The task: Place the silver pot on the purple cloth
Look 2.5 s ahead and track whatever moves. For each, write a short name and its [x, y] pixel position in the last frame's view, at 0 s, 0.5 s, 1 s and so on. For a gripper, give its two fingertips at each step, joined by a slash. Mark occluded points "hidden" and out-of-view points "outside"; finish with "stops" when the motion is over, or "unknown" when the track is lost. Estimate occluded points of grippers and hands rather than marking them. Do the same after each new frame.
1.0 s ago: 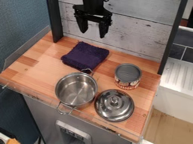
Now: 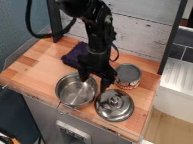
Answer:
silver pot: [76, 91] [77, 91] [79, 84] [83, 68] [86, 54] [84, 50]
black robot gripper: [83, 82]/[102, 93] [87, 92]/[100, 100] [92, 88]/[99, 92] [97, 70]/[102, 74] [99, 55]/[104, 58] [97, 51]/[101, 54]

